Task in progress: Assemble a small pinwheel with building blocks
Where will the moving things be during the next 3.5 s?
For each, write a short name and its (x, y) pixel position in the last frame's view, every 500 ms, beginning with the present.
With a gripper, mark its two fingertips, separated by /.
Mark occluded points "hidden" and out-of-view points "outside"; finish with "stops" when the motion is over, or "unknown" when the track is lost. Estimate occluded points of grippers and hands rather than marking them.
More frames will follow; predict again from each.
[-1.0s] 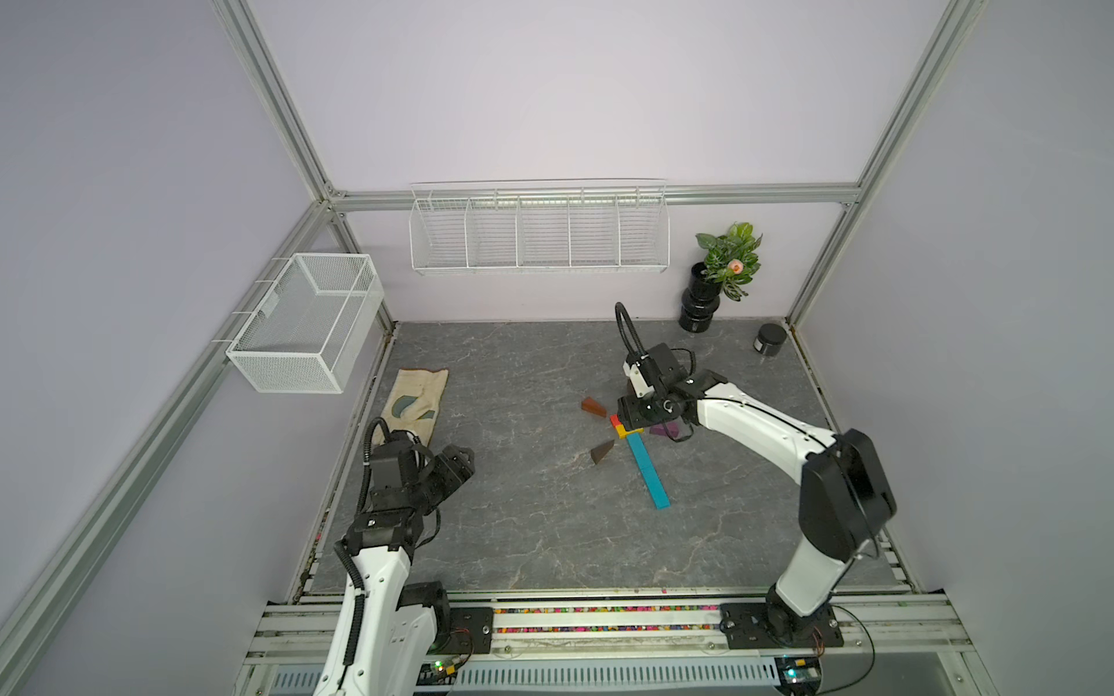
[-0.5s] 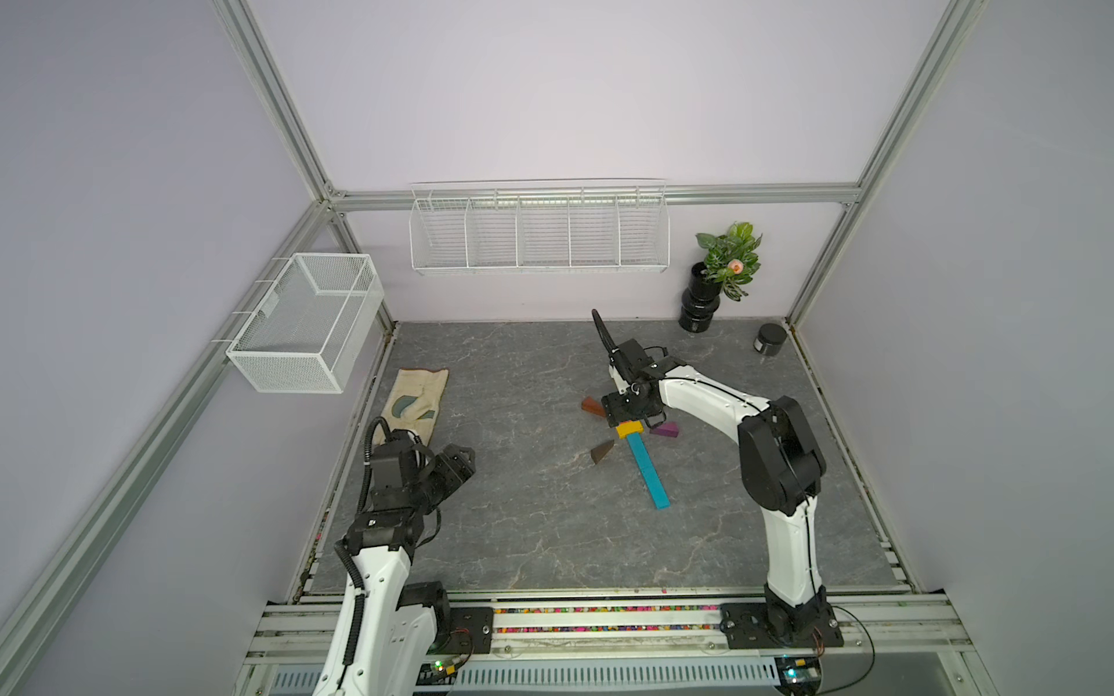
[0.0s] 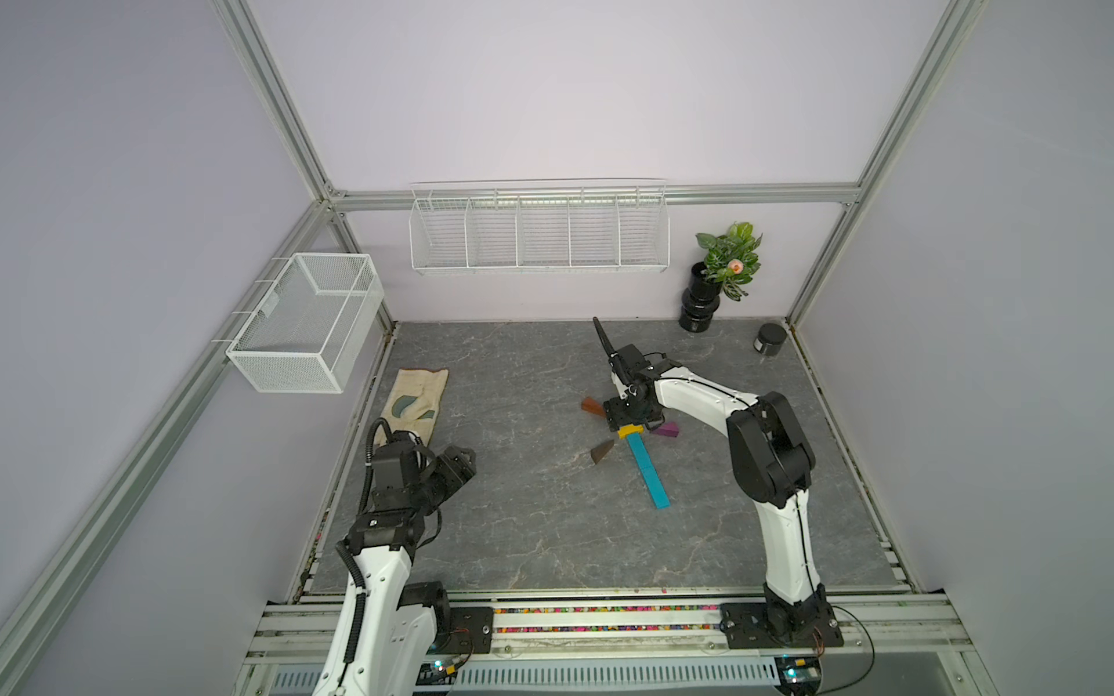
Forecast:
robot's left gripper: (447, 477)/(472, 453) (447, 477)/(473, 453) (447, 477)/(473, 453) (447, 477)/(473, 453) (447, 477)/(473, 454) (426, 436)/(461, 419) (423, 425)/(464, 416) (424, 413)/(465, 407)
robot's right gripper: (611, 424)/(641, 417) (611, 426)/(639, 420) (612, 426)/(638, 420) (610, 425)/(638, 420) (615, 394)/(647, 388) (687, 412)/(726, 407) (731, 430)/(770, 433) (727, 415)/(764, 417)

